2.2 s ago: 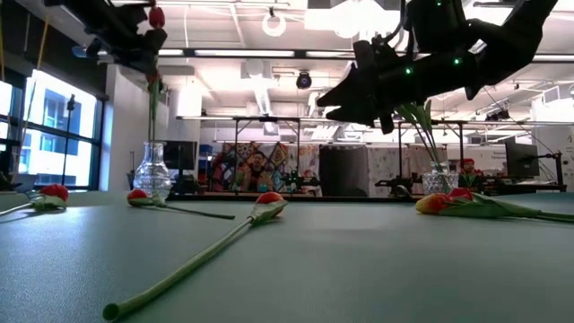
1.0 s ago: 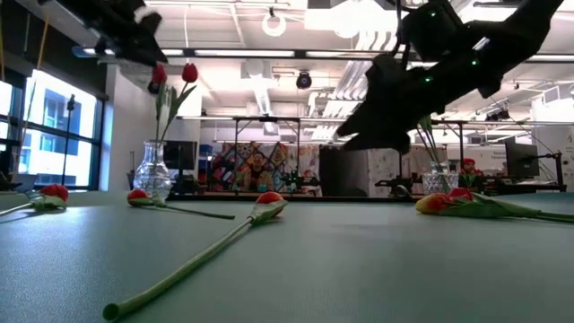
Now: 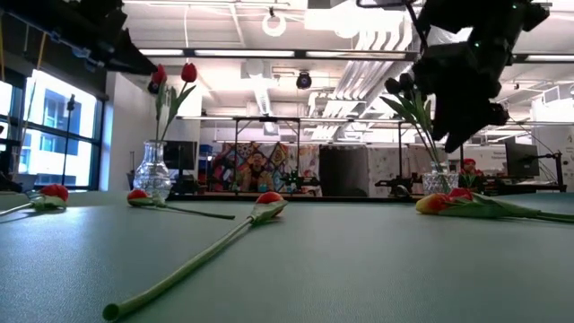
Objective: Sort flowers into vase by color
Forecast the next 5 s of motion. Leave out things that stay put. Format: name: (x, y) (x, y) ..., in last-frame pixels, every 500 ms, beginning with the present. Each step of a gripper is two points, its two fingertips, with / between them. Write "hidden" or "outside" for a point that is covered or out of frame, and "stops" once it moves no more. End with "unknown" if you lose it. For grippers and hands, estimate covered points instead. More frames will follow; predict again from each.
red tulip: (509, 207) (509, 207) (509, 207) (505, 206) (491, 207) (486, 206) (468, 193) (450, 179) (420, 153) (371, 109) (341, 82)
red tulip: (505, 210) (505, 210) (505, 210) (503, 210) (493, 211) (493, 211) (491, 211) (490, 212) (487, 213) (481, 216) (478, 218)
orange-yellow tulip: (491, 210) (491, 210) (491, 210) (486, 211) (473, 212) (473, 212) (473, 212) (473, 212) (464, 213) (443, 214) (433, 214)
robot's left gripper: (152, 75)/(157, 73) (163, 93)/(165, 88) (171, 115)/(172, 109) (175, 125)/(177, 121) (176, 124)/(179, 119) (176, 130)/(178, 126) (176, 130)/(179, 125) (178, 128)/(181, 123) (211, 99)/(214, 91) (284, 62)/(289, 51) (322, 27)/(328, 14)
robot's right gripper: (436, 142)/(447, 153) (509, 171)/(524, 175) (505, 202)/(518, 202) (515, 224)/(522, 224) (490, 196)/(497, 196) (477, 204)/(492, 207) (482, 219)/(494, 222) (478, 217)/(479, 218) (362, 97)/(362, 97) (331, 54)/(331, 54) (329, 45)/(329, 45)

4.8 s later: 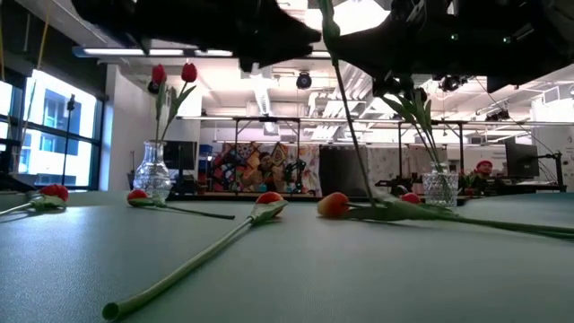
red tulip: (342, 83) (340, 82) (338, 77) (301, 63) (220, 49) (146, 49) (154, 79) (162, 113) (163, 121) stops
robot's left gripper: (313, 47)/(320, 35) (327, 20)/(331, 8) (329, 14)/(331, 9) (303, 7)/(303, 7) outside (151, 16)/(151, 16) (160, 47)/(160, 47) (166, 80)/(175, 80) (147, 58)/(161, 56) (149, 72)/(160, 69) (158, 95)/(168, 91)
robot's right gripper: (329, 47)/(329, 47) (330, 43)/(330, 43) (329, 46)/(329, 46) (329, 42)/(328, 54) (327, 57)/(329, 71) (325, 69)/(329, 81) (325, 71)/(329, 83) (326, 81)/(330, 92) (340, 139)/(350, 147) (378, 193)/(393, 198) (421, 180)/(436, 189)

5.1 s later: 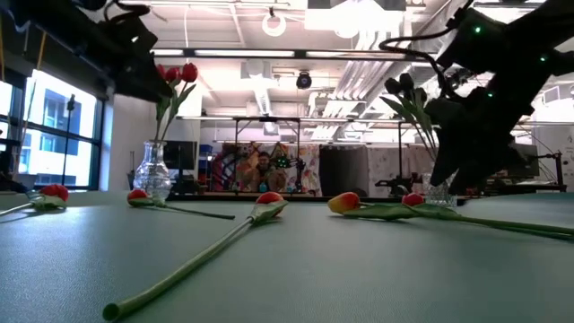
red tulip: (478, 218) (477, 218) (476, 218) (414, 153) (345, 79) (321, 76) (321, 76) (306, 79) (246, 75) (179, 62) (157, 58)
robot's left gripper: (163, 102)/(172, 97) (173, 124)/(182, 119) (195, 135)/(205, 130) (242, 126)/(246, 115) (290, 93)/(292, 83) (314, 66)/(315, 57) (321, 46)/(321, 41) (318, 64)/(318, 64) (256, 54)/(256, 54) (177, 43)/(177, 43) (160, 42)/(160, 42)
robot's right gripper: (434, 186)/(450, 194) (417, 200)/(430, 206) (411, 214)/(416, 216) (334, 106)/(334, 107) outside outside outside (286, 5)/(285, 10) (316, 97)/(321, 104) (328, 124)/(335, 128) (328, 125)/(334, 129)

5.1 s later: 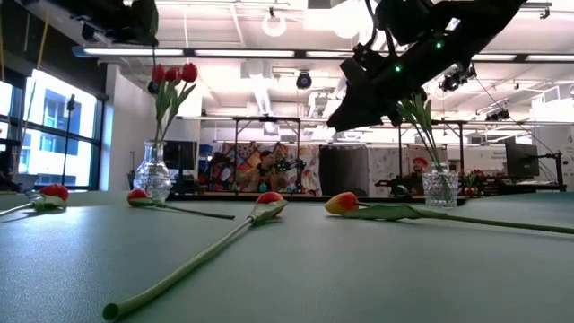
red tulip: (154, 58) (150, 79) (152, 97) (155, 115) stops
robot's left gripper: (157, 45)/(157, 45) (153, 67)/(153, 67) (155, 97)/(157, 97) (150, 99)/(161, 97) (146, 83)/(155, 79) (162, 99)/(167, 94) (171, 106)/(173, 102) (181, 114)/(183, 111) (199, 122)/(202, 118) (218, 140)/(221, 136) (226, 149)/(229, 146)
robot's right gripper: (328, 125)/(335, 129) (328, 125)/(335, 129) (330, 129)/(337, 133) (354, 163)/(362, 167) (333, 183)/(340, 188) (315, 184)/(322, 186) (355, 184)/(360, 184) (378, 212)/(385, 211) (371, 189)/(378, 190) (370, 205)/(378, 208) (372, 210)/(377, 212)

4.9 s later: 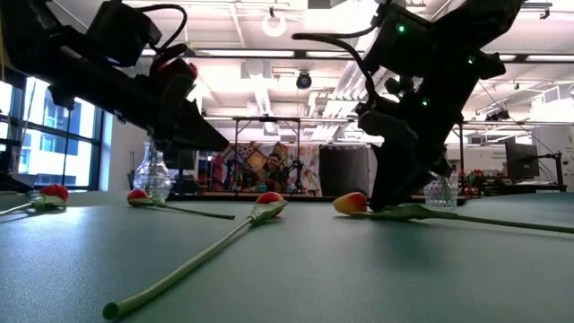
orange-yellow tulip: (440, 214) (424, 200) (352, 144) (298, 98) (287, 79) (294, 72) (297, 74) (294, 76) (288, 79) (212, 67) (131, 40)
red-orange tulip: (215, 248) (215, 248) (215, 248) (215, 248) (215, 248) (215, 248) (215, 248) (215, 248) (215, 248) (234, 233) (234, 233)
robot's left gripper: (225, 148)/(228, 146) (228, 151)/(231, 148) (233, 143)/(236, 138) (253, 111)/(255, 104) (264, 84)/(265, 75) (302, 85)/(304, 77) (293, 83)/(294, 77) (299, 63)/(298, 53) (293, 68)/(293, 67) (218, 50)/(218, 50) (146, 23)/(146, 23)
robot's right gripper: (374, 211)/(381, 213) (358, 217)/(359, 217) (300, 112)/(301, 112) (267, 24)/(267, 24) outside outside outside outside (268, 1)/(269, 3) (297, 78)/(307, 83) (291, 158)/(302, 162)

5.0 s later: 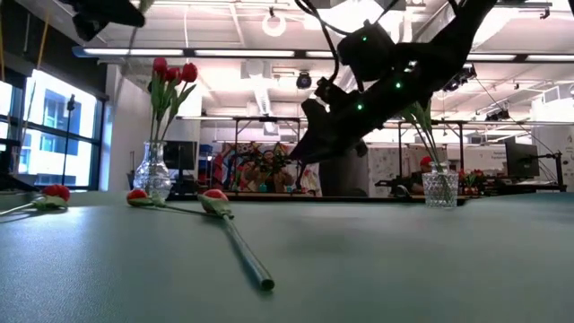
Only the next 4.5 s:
robot's left gripper: (146, 23)/(146, 23) outside outside outside outside outside outside outside outside outside
robot's right gripper: (291, 158)/(302, 162) (285, 152)/(295, 158) (283, 150)/(294, 159) (282, 148)/(293, 159) (282, 148)/(293, 158) (278, 140)/(288, 151) (278, 141)/(288, 152) (264, 149)/(274, 163) (207, 164)/(221, 175) (170, 179)/(185, 184)

